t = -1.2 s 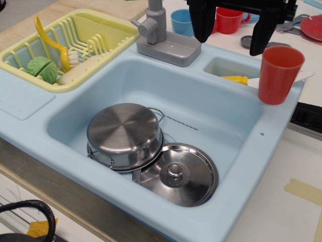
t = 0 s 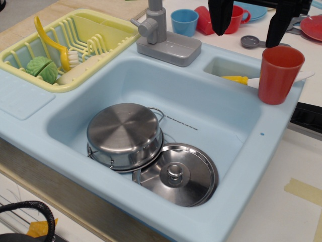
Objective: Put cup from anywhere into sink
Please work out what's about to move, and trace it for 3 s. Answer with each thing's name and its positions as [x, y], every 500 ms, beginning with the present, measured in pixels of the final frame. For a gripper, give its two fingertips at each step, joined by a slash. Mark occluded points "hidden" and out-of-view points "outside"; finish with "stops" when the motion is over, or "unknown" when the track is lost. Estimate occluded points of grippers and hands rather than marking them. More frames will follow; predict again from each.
red plastic tumbler cup: [279, 74] [279, 74] [279, 74] [270, 69] [258, 63] [242, 64] [233, 74]
black robot gripper: [220, 35]/[270, 48] [224, 53]/[273, 65] [228, 71]/[276, 81] [237, 76]/[262, 81] [234, 73]/[248, 76] [218, 73]/[232, 75] [206, 83]/[223, 86]

